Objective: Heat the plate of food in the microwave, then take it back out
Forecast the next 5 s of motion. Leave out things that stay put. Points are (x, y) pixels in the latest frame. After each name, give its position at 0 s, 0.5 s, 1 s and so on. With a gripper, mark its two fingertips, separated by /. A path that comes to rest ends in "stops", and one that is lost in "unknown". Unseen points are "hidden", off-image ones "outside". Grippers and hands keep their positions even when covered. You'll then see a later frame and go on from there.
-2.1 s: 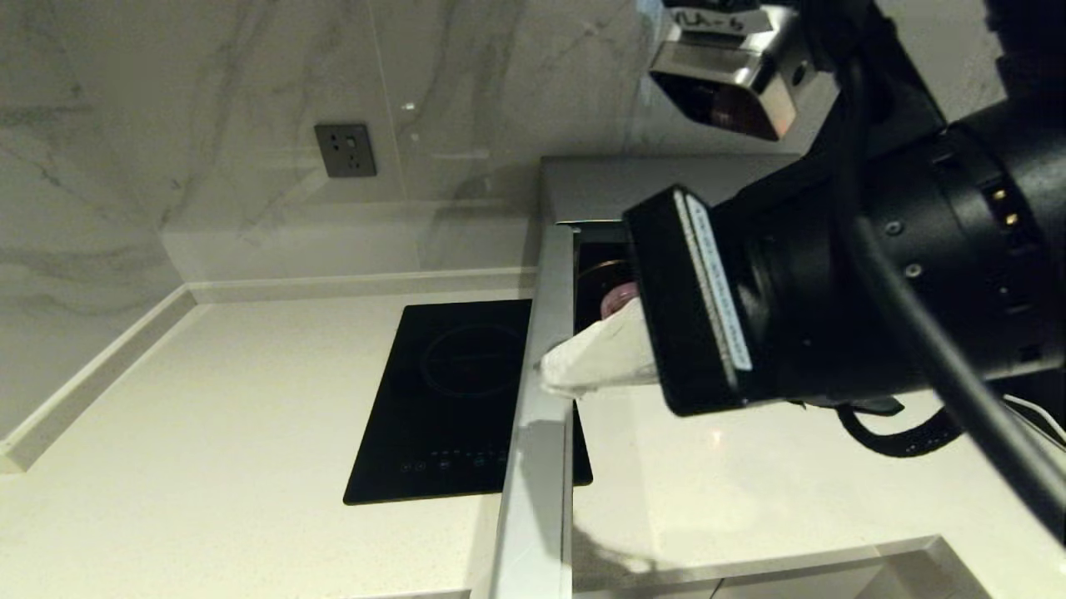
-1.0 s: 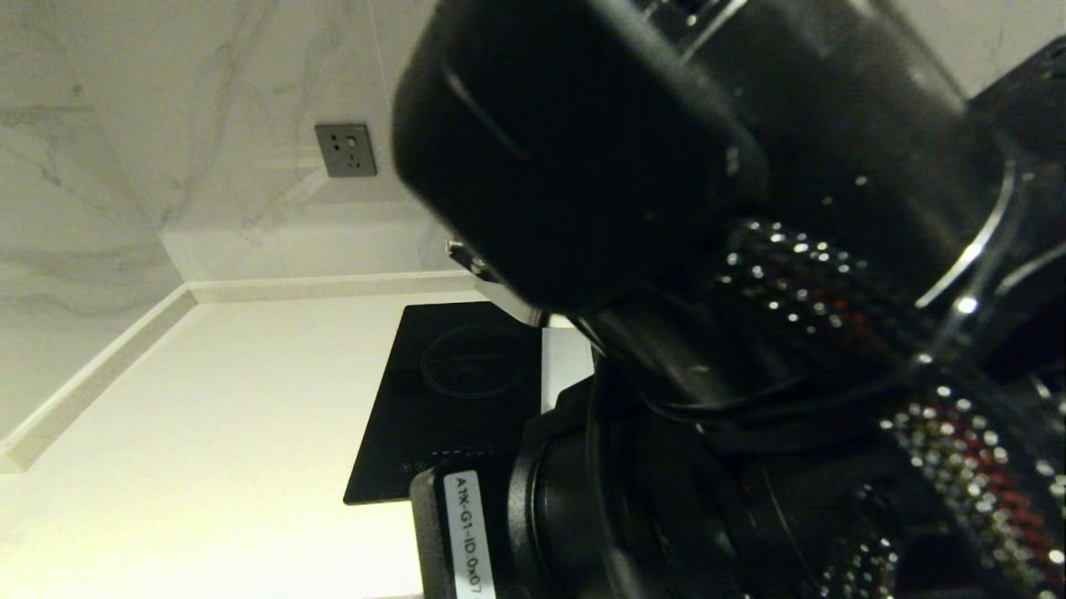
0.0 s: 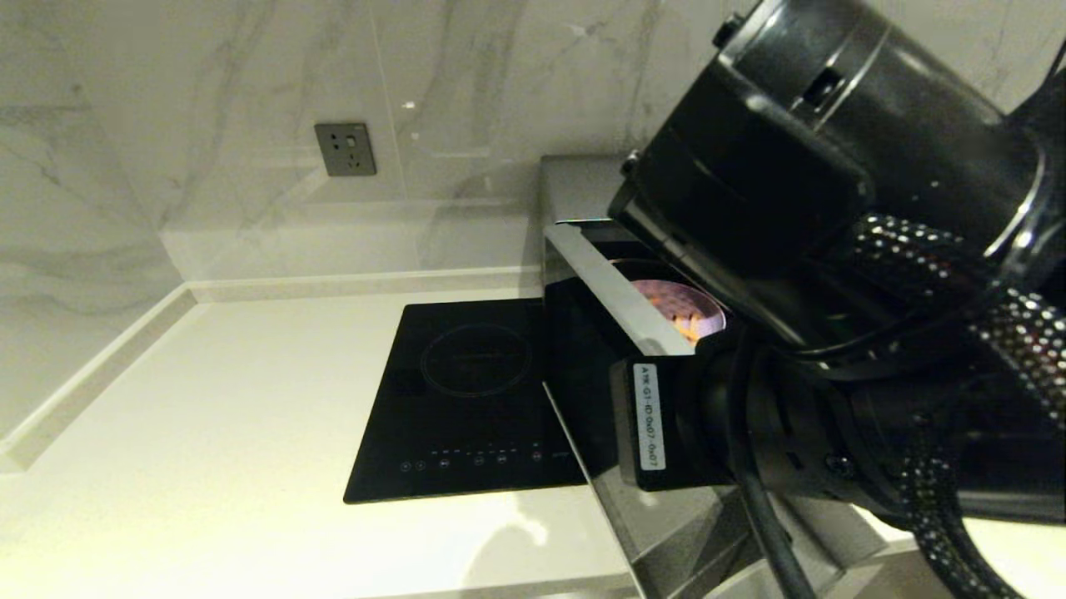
microwave door: (673, 441) (705, 414) (737, 387) (740, 363) (725, 340) (709, 318) stops
robot's right gripper: (630, 427)/(633, 427) (701, 381)/(704, 381) (773, 352)/(776, 353) (814, 315)/(817, 315) (810, 279)/(812, 280) (799, 260)/(801, 261) (789, 251)/(791, 252) (798, 260)/(800, 261) (869, 256)/(871, 257) (962, 269)/(963, 270) (929, 310)/(930, 311)

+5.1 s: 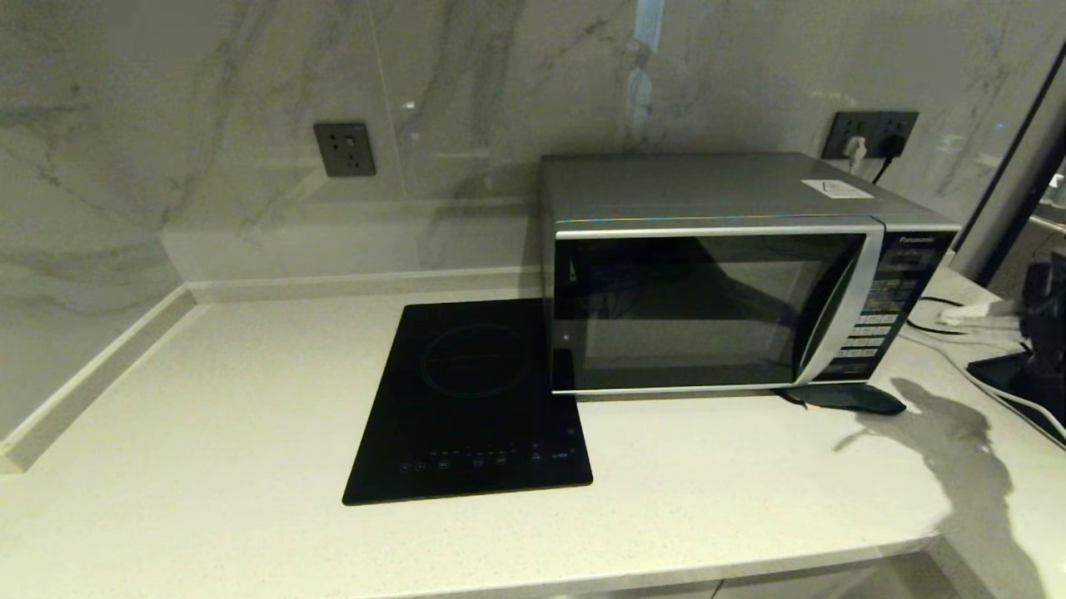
robot's right gripper: (921, 323)/(921, 325) (882, 378)/(882, 379) (853, 387)/(854, 388) (843, 380)/(844, 381) (834, 370)/(835, 371) (828, 366)/(829, 367) (810, 355)/(811, 356) (816, 354)/(816, 356) (890, 348)/(891, 349) (981, 345)/(983, 346) outside

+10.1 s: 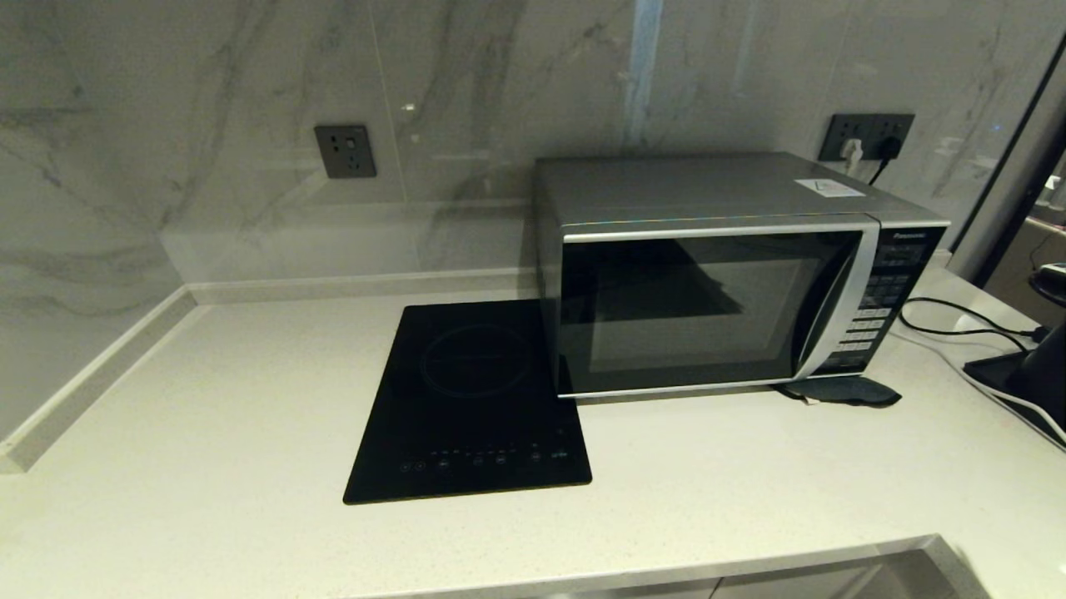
robot's right gripper: outside (1053, 300)/outside (964, 318)/(1064, 286) (888, 302)/(992, 287) (823, 290)/(916, 298) (799, 303)/(886, 312) (826, 304)/(873, 310) (850, 307)/(866, 309) (843, 307)/(860, 309) (847, 319)/(849, 319) (846, 320)/(848, 320)

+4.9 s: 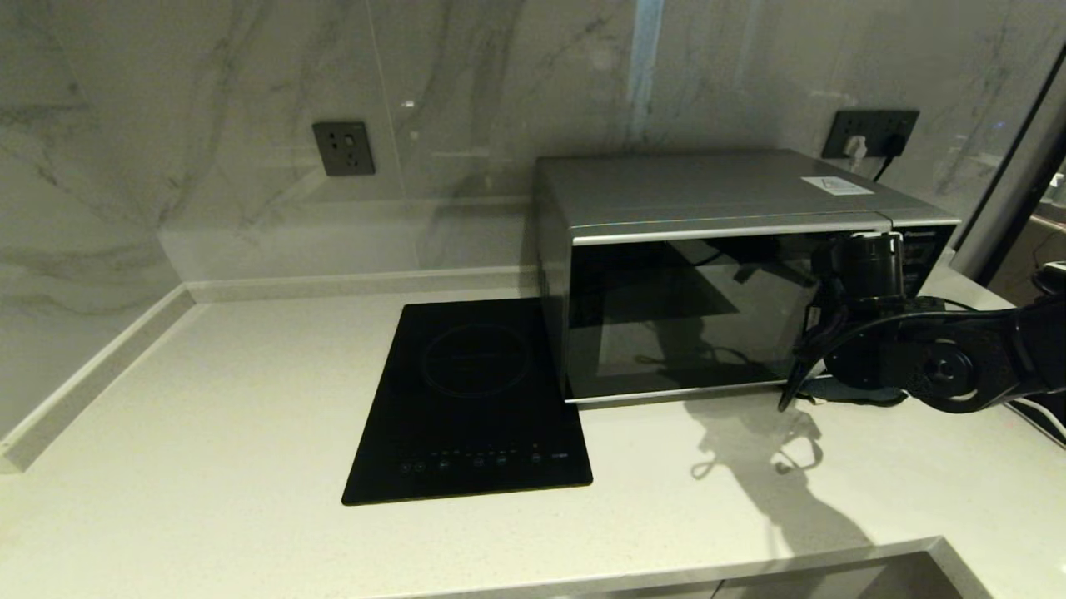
robot's right gripper: (847, 321)/(849, 321) (843, 313)/(855, 314) (817, 307)/(881, 314) (809, 303)/(888, 313) (813, 312)/(895, 325) (833, 311)/(916, 326) (846, 318)/(898, 327) (860, 323)/(878, 326) (859, 325)/(878, 328) (843, 319)/(908, 330) (805, 308)/(890, 319)

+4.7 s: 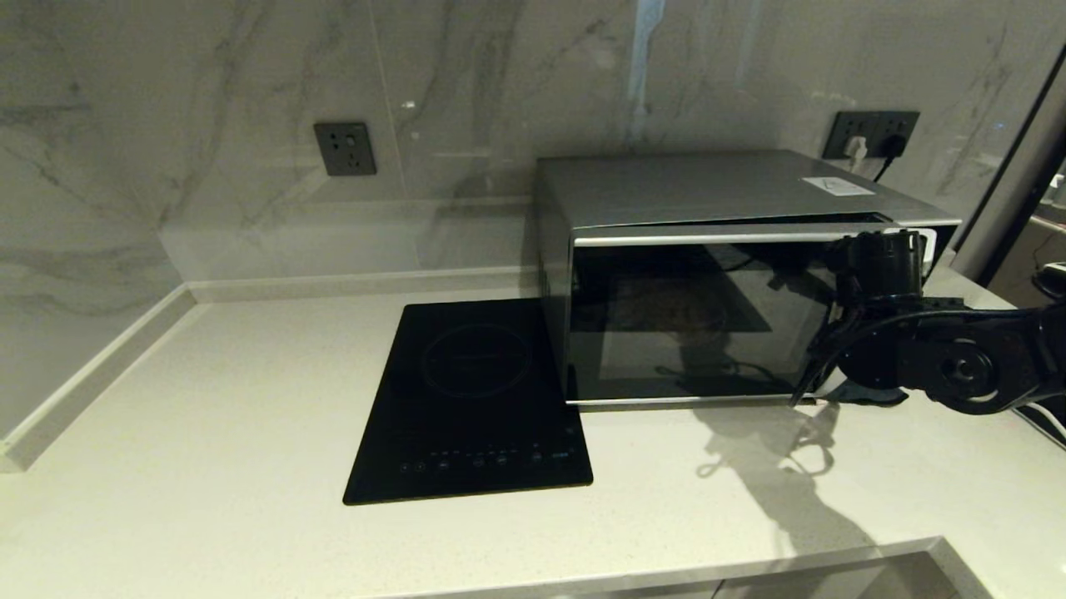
microwave door: (731, 319) (731, 319) (731, 319) (731, 319) (731, 319) (731, 319) (731, 319) (739, 328) (750, 340) (769, 384) (740, 425)
robot's right gripper: (838, 314)/(912, 326) (797, 308)/(887, 320) (909, 278)/(956, 284) (1034, 157)/(1037, 158) (908, 238)/(911, 238) (872, 221)/(875, 222) (850, 215)/(852, 216) (847, 226)/(849, 226) (880, 254)/(882, 255) (908, 304)/(910, 306) (940, 320)/(942, 321)

